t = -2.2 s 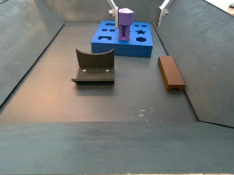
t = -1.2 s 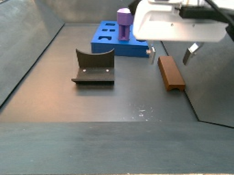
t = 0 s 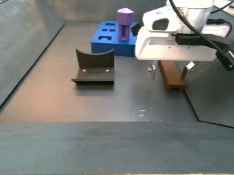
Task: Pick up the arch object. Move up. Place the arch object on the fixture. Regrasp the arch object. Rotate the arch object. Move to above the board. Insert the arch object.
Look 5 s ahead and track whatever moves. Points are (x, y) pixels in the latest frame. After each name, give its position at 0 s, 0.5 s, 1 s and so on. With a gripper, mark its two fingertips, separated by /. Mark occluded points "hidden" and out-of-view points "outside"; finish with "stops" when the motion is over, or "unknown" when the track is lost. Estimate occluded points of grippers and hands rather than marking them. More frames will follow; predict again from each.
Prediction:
brown arch block: (171, 73) (171, 73) (170, 73) (162, 71) (162, 70) (161, 67) (162, 60) (165, 49) (167, 37) (170, 21) (163, 10)
gripper: (154, 78)/(181, 79) (158, 79)/(185, 79) (153, 81)/(180, 81) (156, 83)/(168, 83) (157, 82)/(168, 82) (155, 80)/(167, 80) (156, 73)/(168, 73) (157, 63)/(170, 64) (160, 51)/(174, 51) (165, 34)/(180, 35) (157, 24)/(172, 25)

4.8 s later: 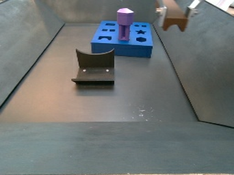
brown arch block: (170, 11) (152, 9) (136, 9) (124, 10) (115, 10) (106, 11) (95, 9) (94, 24) (95, 49) (95, 52) (95, 55)
gripper: (164, 26)/(180, 26) (146, 23)/(160, 23) (129, 21)/(143, 22) (116, 21)/(129, 22) (106, 23)/(121, 24) (98, 23)/(113, 23) (88, 22)/(103, 22) (88, 41)/(102, 41) (88, 59)/(101, 59) (81, 71)/(107, 71) (77, 58)/(105, 57)

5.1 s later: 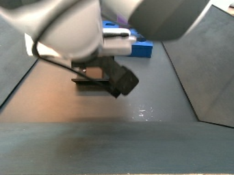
gripper: (76, 54)/(105, 53) (74, 39)/(104, 38) (72, 8)/(103, 6) outside outside outside outside outside outside (80, 19)/(109, 16) (82, 38)/(108, 36)

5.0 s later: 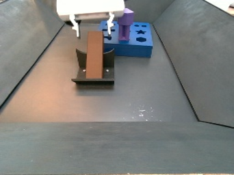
brown arch block: (95, 55) (97, 53) (110, 39) (129, 22) (154, 14) (152, 17) (150, 20) (148, 22) (150, 22) stops
gripper: (82, 38)/(108, 36) (91, 42)/(103, 41) (102, 28)/(115, 27) (119, 5)/(134, 4) outside outside outside outside outside outside outside

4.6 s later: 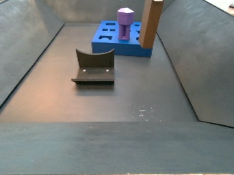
brown arch block: (151, 22) (150, 22) (150, 21) (150, 21) (151, 21) (151, 25) (149, 35) (148, 45) (147, 51) stops
gripper: outside outside outside outside outside outside (159, 12)/(145, 12) (155, 34)/(142, 35) (153, 40)/(140, 40) (153, 40)/(141, 40) (161, 35)/(133, 34)

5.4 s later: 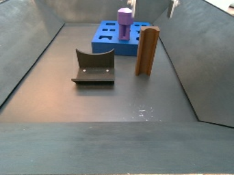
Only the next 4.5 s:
gripper: (166, 17)/(135, 16) (165, 15)/(137, 16) (162, 13)/(140, 18) (158, 12)/(145, 19) (153, 11)/(150, 20) (148, 11)/(156, 21) (143, 11)/(161, 20) (139, 12)/(166, 20) (137, 13)/(168, 18) (136, 15)/(168, 17)

